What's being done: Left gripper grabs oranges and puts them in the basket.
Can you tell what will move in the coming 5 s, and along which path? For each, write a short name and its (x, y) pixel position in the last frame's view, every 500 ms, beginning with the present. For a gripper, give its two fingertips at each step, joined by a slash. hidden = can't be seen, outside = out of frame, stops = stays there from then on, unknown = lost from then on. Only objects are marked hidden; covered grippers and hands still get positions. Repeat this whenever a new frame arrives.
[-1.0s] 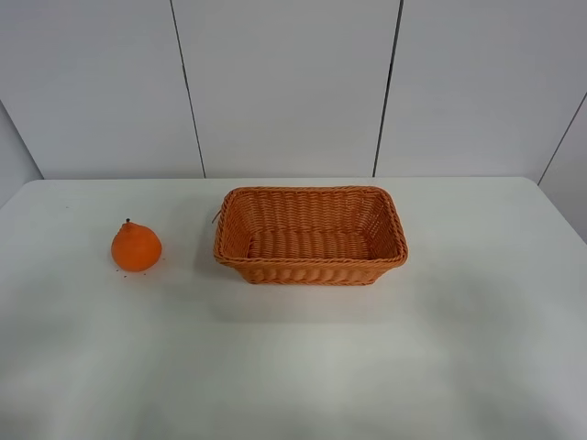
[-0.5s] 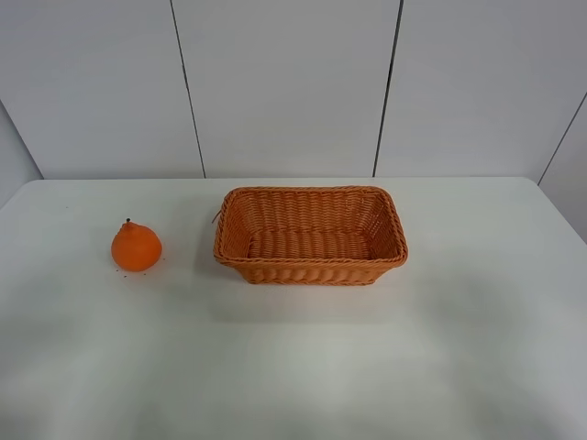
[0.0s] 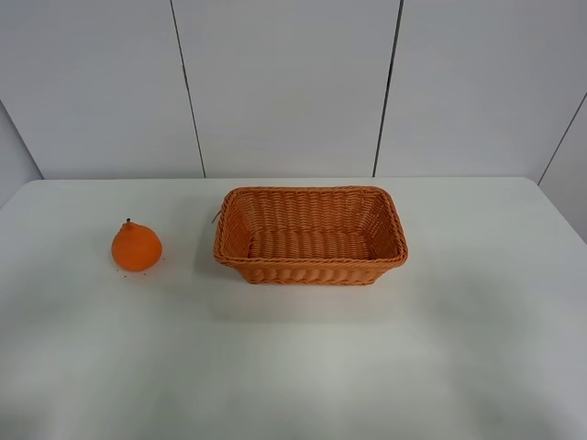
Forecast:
orange with stem: (137, 247) (137, 247) (137, 247) (137, 247) (136, 248) (133, 248) (131, 225) (167, 184) (234, 191) (288, 226) (307, 240)
black robot gripper: outside (0, 221)/(46, 221) (49, 220)/(93, 220) (108, 220)/(151, 220) (114, 238)/(152, 240) (114, 236)/(142, 246) (114, 208)/(140, 221) (146, 166)/(175, 181) (216, 171)/(242, 187) (274, 208)/(298, 224) (289, 226)/(327, 242)

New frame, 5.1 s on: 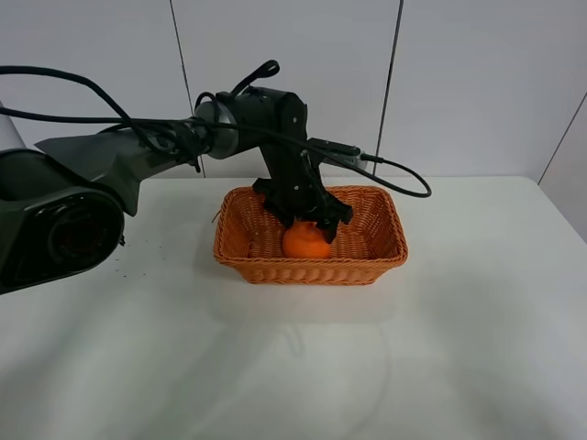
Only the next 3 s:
black robot gripper: (288, 227)/(329, 243) (267, 171)/(312, 181) (200, 153)/(245, 157) (114, 147)/(158, 144) (82, 138)/(133, 135) outside outside

